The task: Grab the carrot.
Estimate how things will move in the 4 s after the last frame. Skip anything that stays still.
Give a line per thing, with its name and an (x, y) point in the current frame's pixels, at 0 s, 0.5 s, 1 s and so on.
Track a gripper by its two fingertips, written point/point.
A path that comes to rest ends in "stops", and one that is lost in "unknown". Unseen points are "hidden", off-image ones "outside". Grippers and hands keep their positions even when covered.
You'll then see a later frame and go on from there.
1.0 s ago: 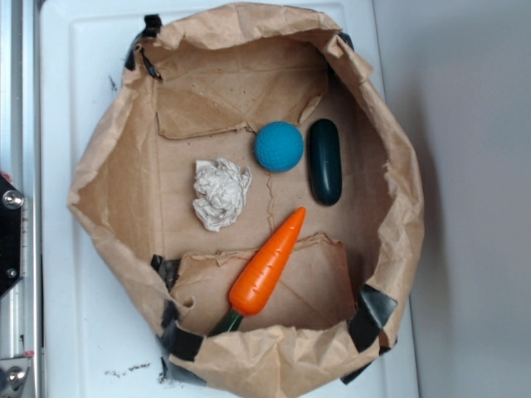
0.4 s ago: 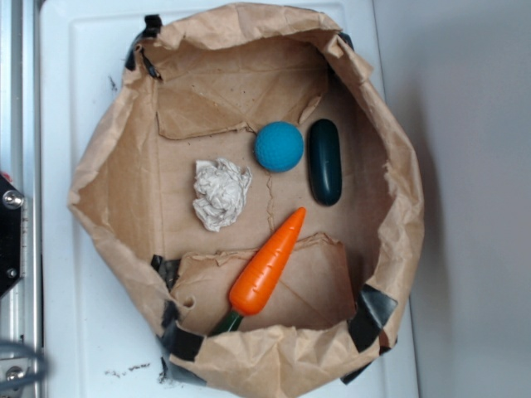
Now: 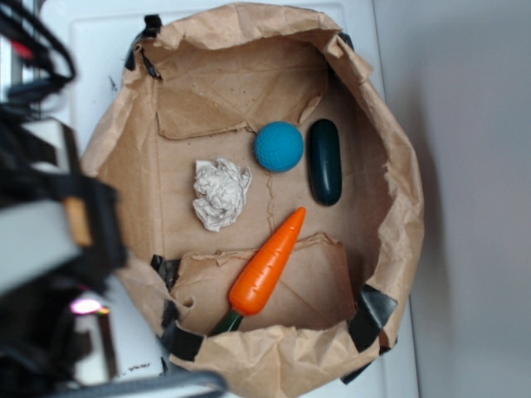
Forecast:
orange toy carrot: (262, 272) (262, 272) (262, 272) (262, 272) (262, 272) (263, 272) (266, 273) (274, 270) (278, 268)
black robot gripper: (66, 149)/(112, 232) (124, 167)/(187, 233) (169, 181)/(241, 233) (194, 189)/(262, 234) (220, 199)/(286, 242) (233, 224)/(300, 272) (237, 235)/(299, 283) (250, 250)/(291, 289) (260, 257)/(284, 289)

